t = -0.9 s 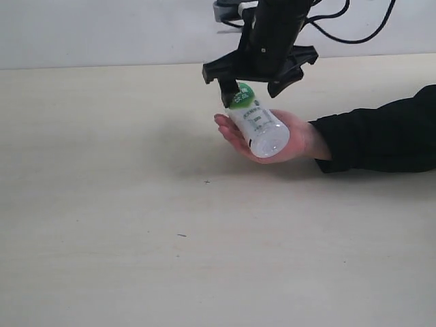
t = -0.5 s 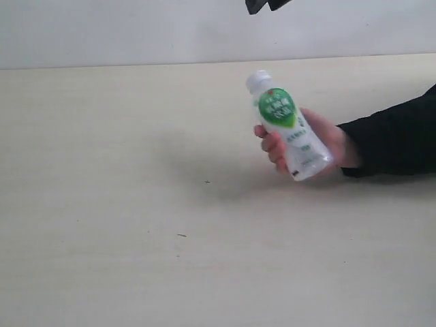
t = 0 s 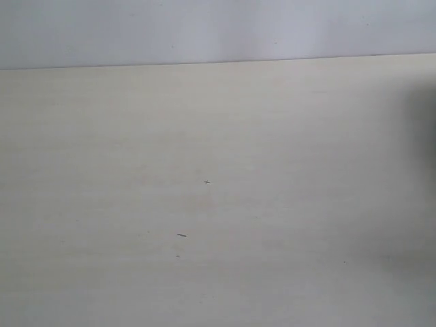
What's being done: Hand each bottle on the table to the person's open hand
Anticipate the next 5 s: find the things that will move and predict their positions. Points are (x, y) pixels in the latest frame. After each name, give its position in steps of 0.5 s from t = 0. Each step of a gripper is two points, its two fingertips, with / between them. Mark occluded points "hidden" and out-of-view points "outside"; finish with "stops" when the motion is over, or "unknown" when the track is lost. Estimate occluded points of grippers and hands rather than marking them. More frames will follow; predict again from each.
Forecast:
robot's right gripper: outside (250, 3)/(250, 2) outside outside outside outside outside outside outside stops

